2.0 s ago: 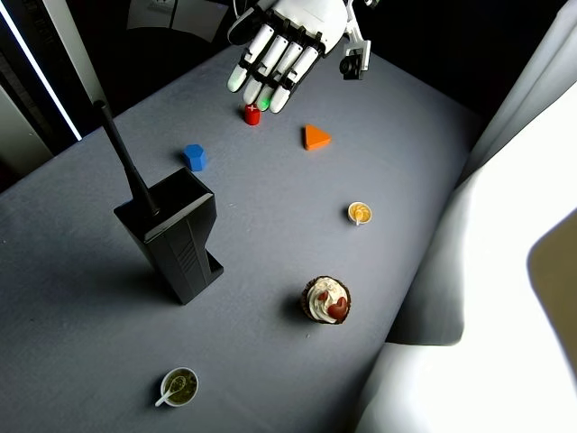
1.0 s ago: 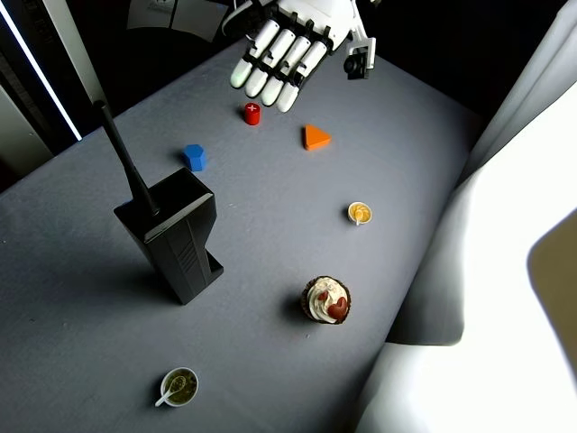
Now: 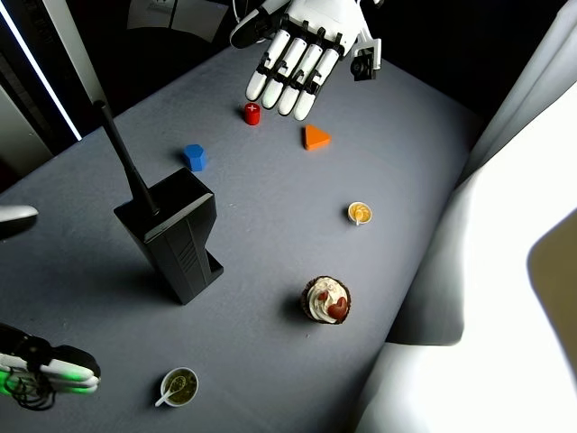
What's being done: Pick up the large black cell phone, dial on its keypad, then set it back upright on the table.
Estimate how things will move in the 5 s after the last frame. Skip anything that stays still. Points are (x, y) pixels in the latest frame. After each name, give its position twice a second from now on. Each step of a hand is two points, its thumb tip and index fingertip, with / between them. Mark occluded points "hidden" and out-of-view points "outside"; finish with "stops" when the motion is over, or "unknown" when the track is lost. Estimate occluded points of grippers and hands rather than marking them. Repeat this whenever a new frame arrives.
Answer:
large black cell phone: (170, 229) (170, 229) (170, 229) (170, 229) (173, 227) (176, 225) (185, 219) (197, 202) (204, 183) (203, 181) (210, 183)
left robot hand: (35, 216)/(96, 368) (87, 216)/(151, 354) (124, 208)/(186, 336) (142, 180)/(221, 305) (155, 182)/(223, 267) (168, 184)/(224, 228) (175, 179)/(237, 221) (182, 164)/(254, 203) (187, 146)/(264, 183) (186, 144)/(262, 181) (193, 146)/(268, 183)
right robot hand: (233, 42)/(251, 98) (234, 41)/(252, 98) (234, 40)/(252, 96) (234, 39)/(252, 94) (234, 38)/(251, 93) (234, 38)/(250, 91) (237, 35)/(256, 88) (261, 66)/(257, 100) (291, 104)/(253, 125) (292, 135)/(262, 166) (288, 155)/(262, 184)

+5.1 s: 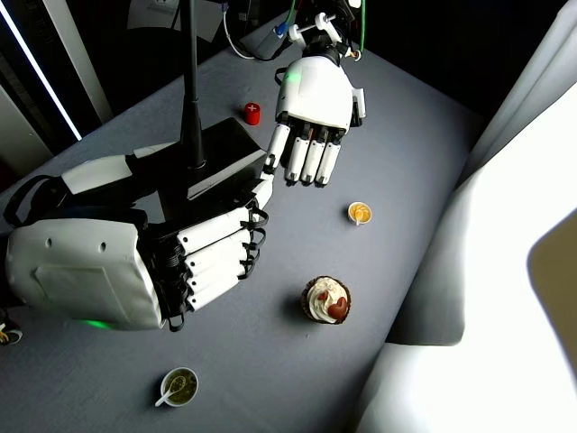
large black cell phone: (211, 183) (215, 185) (214, 189) (215, 185) (215, 187) (214, 185) (211, 182) (207, 183) (201, 190) (191, 204) (178, 215)
left robot hand: (194, 146)/(270, 183) (198, 148)/(273, 183) (197, 152)/(271, 189) (198, 148)/(274, 184) (197, 149)/(273, 186) (196, 148)/(272, 185) (193, 145)/(270, 182) (187, 147)/(268, 184) (178, 155)/(264, 191) (168, 170)/(256, 203) (157, 186)/(246, 214)
right robot hand: (287, 159)/(262, 188) (277, 172)/(247, 191) (275, 178)/(242, 197) (298, 147)/(270, 183) (289, 168)/(260, 197) (282, 175)/(252, 197) (272, 140)/(243, 163) (256, 85)/(244, 141) (275, 43)/(292, 160) (316, 55)/(326, 171) (335, 71)/(341, 167)

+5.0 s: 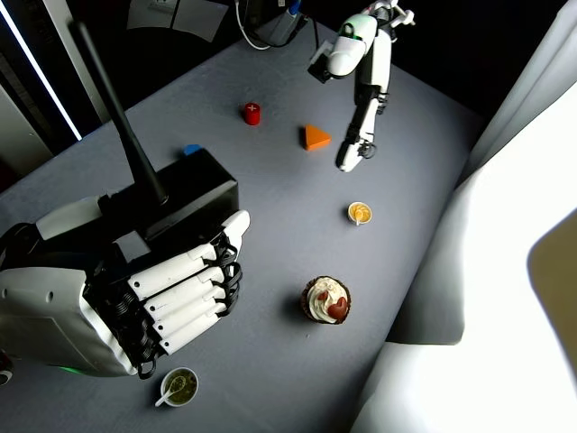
large black cell phone: (178, 215) (177, 231) (181, 238) (182, 238) (182, 238) (179, 243) (178, 246) (178, 246) (176, 245) (171, 244) (168, 244)
left robot hand: (157, 186)/(246, 214) (157, 199)/(242, 230) (162, 205)/(245, 236) (165, 205)/(246, 235) (166, 205)/(246, 235) (163, 210)/(242, 239) (162, 214)/(238, 242) (164, 216)/(237, 242) (163, 215)/(234, 242) (157, 216)/(229, 241) (154, 216)/(226, 241)
right robot hand: (335, 71)/(341, 167) (312, 78)/(320, 166) (321, 78)/(330, 161) (319, 78)/(329, 162) (320, 80)/(328, 162) (319, 81)/(326, 162) (318, 82)/(324, 162) (316, 84)/(323, 162) (317, 84)/(323, 162) (320, 83)/(326, 162) (322, 82)/(328, 162)

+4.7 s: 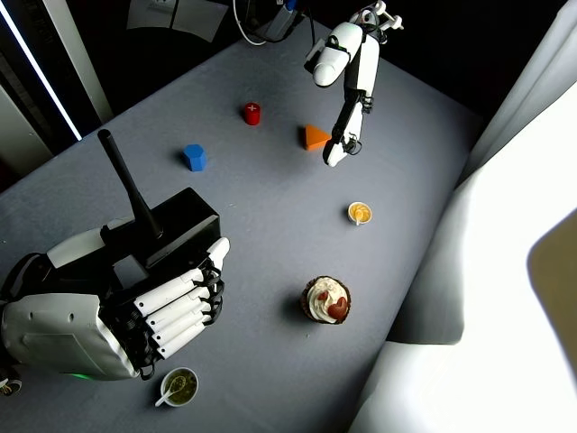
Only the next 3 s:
large black cell phone: (168, 244) (168, 244) (167, 244) (171, 245) (155, 247) (148, 247) (148, 247)
left robot hand: (154, 216)/(226, 241) (154, 216)/(226, 241) (154, 216)/(226, 241) (156, 214)/(247, 258) (129, 184)/(249, 282) (94, 154)/(232, 279) (70, 136)/(215, 266)

